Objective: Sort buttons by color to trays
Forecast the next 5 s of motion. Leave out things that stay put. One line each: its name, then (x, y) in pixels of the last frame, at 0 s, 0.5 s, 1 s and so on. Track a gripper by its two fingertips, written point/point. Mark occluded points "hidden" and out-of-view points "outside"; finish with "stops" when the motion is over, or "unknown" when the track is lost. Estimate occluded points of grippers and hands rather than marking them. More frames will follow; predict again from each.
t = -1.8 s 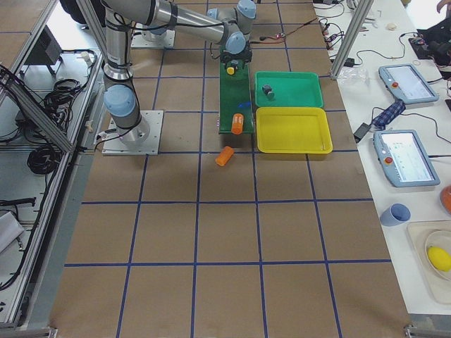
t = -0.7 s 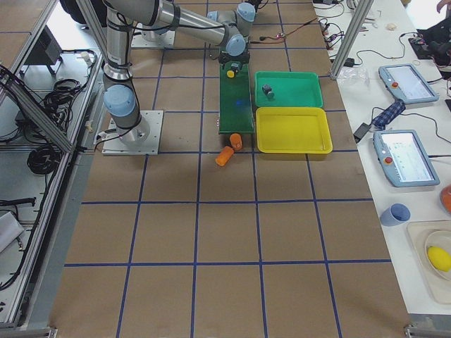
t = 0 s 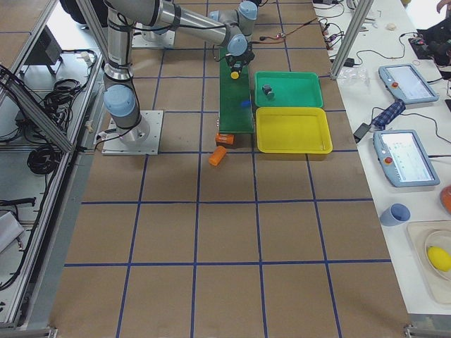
yellow push button: (235, 73) (250, 86) (260, 99) (267, 111) (274, 116) stops
yellow push button: hidden hidden hidden (237, 46) (237, 48) (238, 51) (238, 53) (238, 56) (238, 59) (238, 61) (238, 63)
green push button: hidden (240, 14) (238, 21) (234, 29) (234, 32) hidden hidden hidden hidden hidden hidden
robot's left gripper: (256, 13)/(251, 16) (247, 17)/(241, 20) (241, 23)/(235, 26) (237, 30)/(230, 34) (241, 28)/(230, 34) (246, 7)/(239, 14) outside outside outside stops
robot's right gripper: (241, 72)/(234, 72) (256, 80)/(248, 80) (267, 99)/(259, 100) (270, 110)/(262, 110) (273, 110)/(256, 111) (268, 101)/(250, 102) (256, 79)/(238, 80) (246, 67)/(227, 68) (245, 63)/(227, 65) stops

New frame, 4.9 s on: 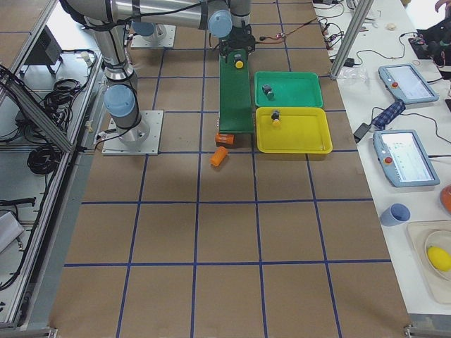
yellow push button: (276, 118) (276, 118) (276, 118) (276, 118) (276, 118) (276, 118) (276, 118) (276, 118) (274, 120) (271, 126) (268, 132)
yellow push button: (238, 62) (239, 65) (239, 67) (239, 69) (239, 71) (239, 73) (239, 75) (246, 72) (256, 79) (267, 98) (278, 117)
robot's right gripper: (246, 61)/(227, 63) (243, 60)/(224, 62) (242, 65)/(224, 66) (249, 68)/(231, 70) (254, 72)/(237, 74) (251, 73)/(234, 74) (248, 75)/(234, 76) (250, 73)/(242, 74) (267, 83)/(259, 84) (279, 109)/(270, 110) (283, 120)/(272, 122)

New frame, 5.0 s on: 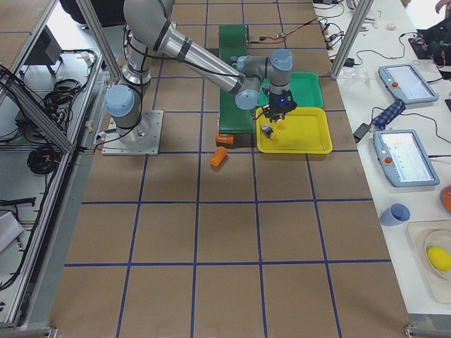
green push button: (234, 64) (234, 66) (235, 69) (235, 71) (235, 72) (236, 74) (242, 72) (249, 71) (260, 73) (276, 80) (280, 91)
robot's right gripper: (283, 120)/(272, 122) (282, 106)/(264, 111) (266, 71)/(247, 75) (251, 65)/(233, 66) (247, 70)/(230, 70) (244, 73)/(228, 73) (240, 76)/(231, 76) (248, 72)/(241, 73) (268, 74)/(261, 76) (282, 80)/(274, 82) (287, 81)/(275, 84)

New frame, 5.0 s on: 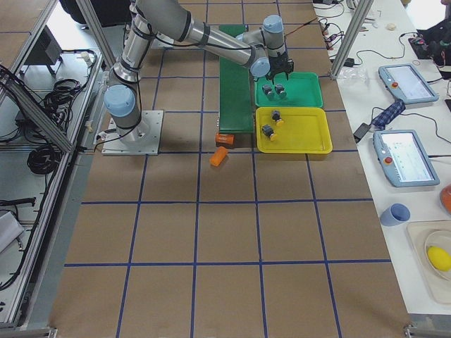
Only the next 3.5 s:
robot's right gripper: (287, 80)/(275, 84) (291, 69)/(274, 76) (279, 55)/(265, 66) (253, 51)/(243, 62) (230, 44)/(227, 56) (225, 50)/(224, 64) (228, 56)/(226, 70) (228, 51)/(226, 64)

